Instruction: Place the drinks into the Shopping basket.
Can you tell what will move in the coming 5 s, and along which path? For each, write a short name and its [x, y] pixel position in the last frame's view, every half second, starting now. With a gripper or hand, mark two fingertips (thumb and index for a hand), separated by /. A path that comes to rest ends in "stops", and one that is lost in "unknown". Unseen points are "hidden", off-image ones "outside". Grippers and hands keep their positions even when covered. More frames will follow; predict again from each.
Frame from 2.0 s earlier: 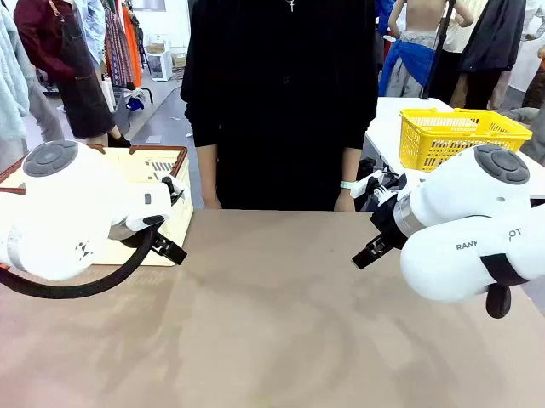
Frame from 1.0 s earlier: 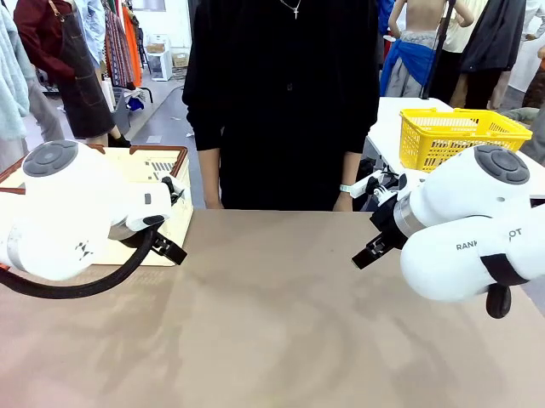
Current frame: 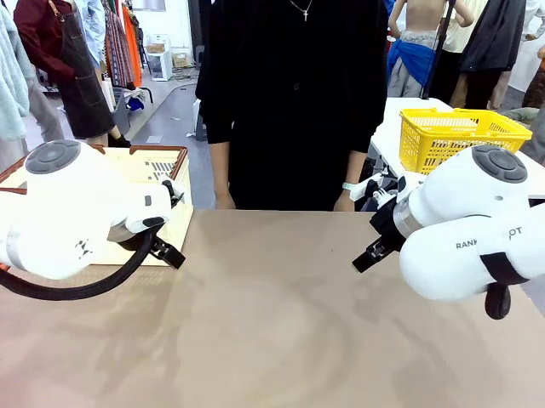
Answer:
blue Pocari Sweat can: hidden hidden hidden hidden [462, 101] [446, 99] [396, 186] [351, 263] [357, 263] stops
hand on the left: [236, 213]/[228, 225] [238, 214]/[231, 226] [243, 215]/[236, 227] [251, 216]/[244, 228] [249, 215]/[241, 227] [248, 214]/[240, 226] [241, 210]/[234, 221] [237, 208]/[231, 217] [236, 208]/[229, 218] stops
hand on the right: [334, 214]/[341, 225] [340, 206]/[348, 216] [374, 170]/[381, 174] [436, 139]/[448, 142] [451, 98]/[464, 90] [447, 82]/[466, 95] [393, 184]/[414, 197] [331, 271]/[359, 285] [329, 267]/[364, 287] stops
robot's left gripper: [179, 262]/[151, 244] [197, 266]/[166, 264] [38, 197]/[48, 229] outside outside outside stops
robot's right gripper: [383, 243]/[356, 263] [387, 281]/[359, 284] [505, 247]/[511, 215] outside outside stops

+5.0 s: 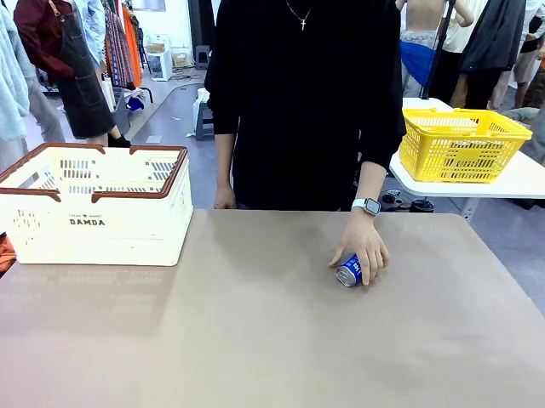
blue Pocari Sweat can: hidden hidden hidden hidden hidden hidden hidden [468, 104] [409, 119] [343, 132] [306, 118]
hand on the left: [233, 208]/[226, 218] [219, 208]/[211, 217] [205, 208]/[197, 217] [199, 208]/[190, 217] [204, 210]/[194, 219] [229, 212]/[220, 223] [249, 212]/[241, 225] [261, 209]/[254, 220] [287, 174]/[285, 186] [309, 136]/[311, 148] [298, 116]/[300, 125]
hand on the right: [330, 265]/[366, 284] [323, 242]/[348, 256] [315, 218]/[329, 227] [315, 209]/[324, 215] [363, 175]/[373, 177] [437, 140]/[451, 143] [456, 138]/[470, 142] [458, 102]/[475, 94] [402, 106]/[419, 104] [338, 113]/[353, 122] [310, 94]/[313, 118]
robot's right gripper: outside [466, 239]/[461, 203] outside [526, 249]/[515, 215] [423, 229]/[394, 213] [406, 236]/[371, 229] [404, 236]/[371, 230] [382, 227]/[368, 244] [368, 252]/[386, 279] [369, 245]/[386, 272] [367, 234]/[384, 263]

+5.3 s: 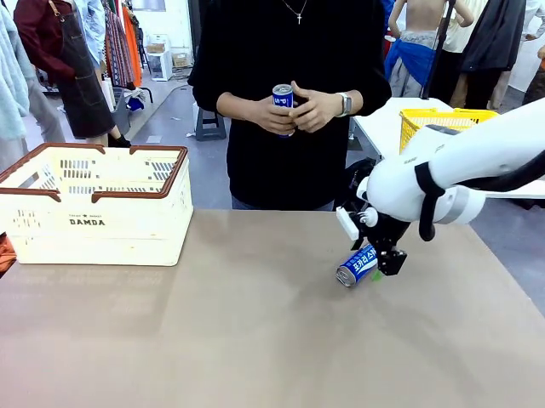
blue Pocari Sweat can: [359, 264] [359, 264] [362, 266] [368, 269] [415, 281] [445, 288] [384, 273] [328, 259] [421, 254] [445, 253] [354, 263]
blue Pocari Sweat can: [284, 110] [278, 107] [280, 112] [287, 120] [276, 133] [254, 165] [188, 273] [155, 336] stops
hand on the left: [291, 104]/[294, 111] [292, 89]/[288, 105] [291, 89]/[284, 100] [299, 106]/[290, 109] [290, 121]/[278, 125] [269, 156]/[251, 161] [205, 270]/[171, 275] [173, 341]/[136, 342] [183, 333]/[139, 327] [202, 317]/[146, 301] outside
hand on the right: [293, 82]/[290, 115] [285, 113]/[273, 137] [287, 119]/[275, 136] [290, 124]/[281, 144] [313, 173]/[313, 188] [329, 212]/[336, 223] [322, 205]/[328, 215] [319, 199]/[324, 208] [320, 207]/[326, 210] [320, 208]/[327, 211] outside
robot's right gripper: [357, 248]/[375, 276] [352, 255]/[372, 282] [356, 260]/[369, 277] [364, 263]/[375, 279] [443, 278]/[450, 292] [446, 292]/[447, 303] [382, 273]/[373, 275] [295, 260]/[276, 256] [438, 257]/[419, 246] [478, 262]/[460, 245] [368, 273]/[345, 263]

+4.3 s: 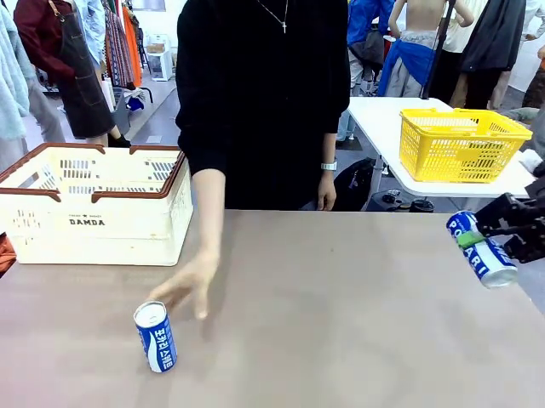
blue Pocari Sweat can: [481, 249] [390, 259] [299, 270] [261, 281] [258, 292] [257, 298] stops
hand on the left: [202, 317]/[146, 301] outside outside outside [203, 207]/[194, 216] [213, 209]/[205, 218] [231, 210]/[222, 222] [233, 210]/[225, 222] [235, 210]/[227, 222] [238, 212]/[230, 224] [239, 213]/[230, 225]
hand on the right: [320, 208]/[327, 211] outside outside outside [313, 204]/[322, 214] [324, 205]/[332, 216] [342, 208]/[349, 219] [351, 196]/[358, 207] [354, 196]/[363, 203] [397, 169]/[413, 165] [461, 124]/[481, 119]
robot's right gripper: [480, 259]/[461, 243] [429, 263]/[408, 249] [288, 272]/[263, 265] [264, 292]/[240, 290] [265, 297]/[241, 296] [265, 300]/[242, 299] [275, 295]/[237, 293] [288, 274]/[249, 270] [418, 254]/[398, 231] [505, 259]/[530, 221] [497, 259]/[525, 223]

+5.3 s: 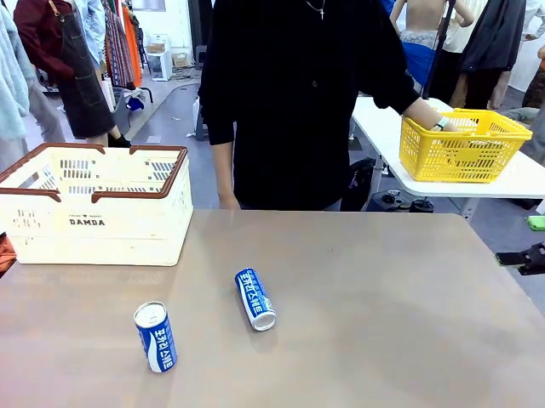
blue Pocari Sweat can: [255, 299] [255, 299] [255, 299] [255, 299] [255, 299] [255, 299] [255, 299] [255, 299] [256, 299] [243, 274] [226, 243]
green soda can: hidden [479, 148] [483, 76] [416, 151] [397, 247] [406, 304] [408, 313] stops
hand on the left: [240, 213]/[232, 225] [238, 212]/[231, 224] [233, 211]/[225, 223] [227, 207]/[219, 218] outside outside outside outside outside outside outside
hand on the right: [457, 148]/[472, 151] [468, 137]/[487, 143] [471, 68]/[486, 80] [402, 149]/[422, 158] [380, 246]/[412, 253] [389, 303]/[428, 305] [390, 313]/[433, 313] [386, 314]/[435, 316] [388, 312]/[437, 317] [363, 271]/[396, 277] [331, 221]/[344, 226]
robot's left gripper: outside [12, 195]/outside [219, 237]/[171, 250] [230, 244]/[182, 253] [253, 259]/[207, 263] [282, 294]/[239, 293] [283, 294]/[241, 296] [273, 298]/[233, 304] [272, 298]/[236, 304] [265, 300]/[242, 304] [252, 254]/[227, 254]

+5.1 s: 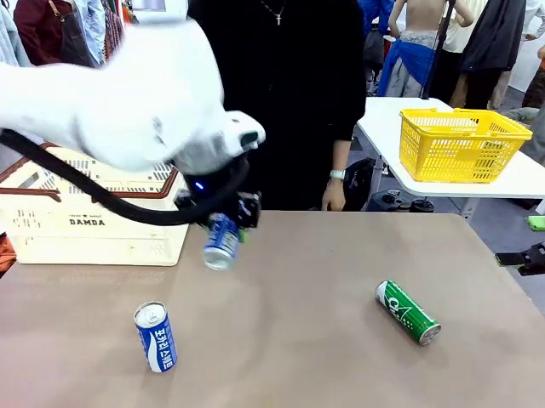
blue Pocari Sweat can: [223, 236] [171, 210] [119, 183] [88, 163] [95, 166] [100, 172] [108, 186] [113, 201] [135, 224] [145, 224] [156, 224]
green soda can: hidden hidden hidden hidden hidden hidden hidden hidden [507, 84] [432, 107] [302, 163]
hand on the left: outside outside [198, 207]/[189, 217] [202, 208]/[193, 218] [216, 211]/[207, 222] [241, 213]/[232, 225] [272, 213]/[263, 225] [283, 212]/[274, 224] [262, 212]/[254, 224] [244, 211]/[235, 222] [252, 208]/[242, 213]
hand on the right: [324, 211]/[334, 216] [320, 213]/[329, 220] [316, 214]/[325, 224] [327, 209]/[334, 217] [386, 165]/[398, 160] [458, 120]/[479, 104] [482, 143]/[499, 140] [484, 139]/[503, 135] [508, 81]/[515, 59] [427, 96]/[453, 87] [292, 156]/[308, 164]
robot's left gripper: [246, 241]/[220, 239] [176, 247]/[155, 234] [182, 237]/[158, 227] [94, 161]/[72, 158] [111, 172]/[92, 168] [117, 171]/[98, 168] [123, 192]/[103, 191] [126, 205]/[106, 204] [131, 194]/[98, 194] [120, 156]/[88, 159] [56, 119]/[49, 145]

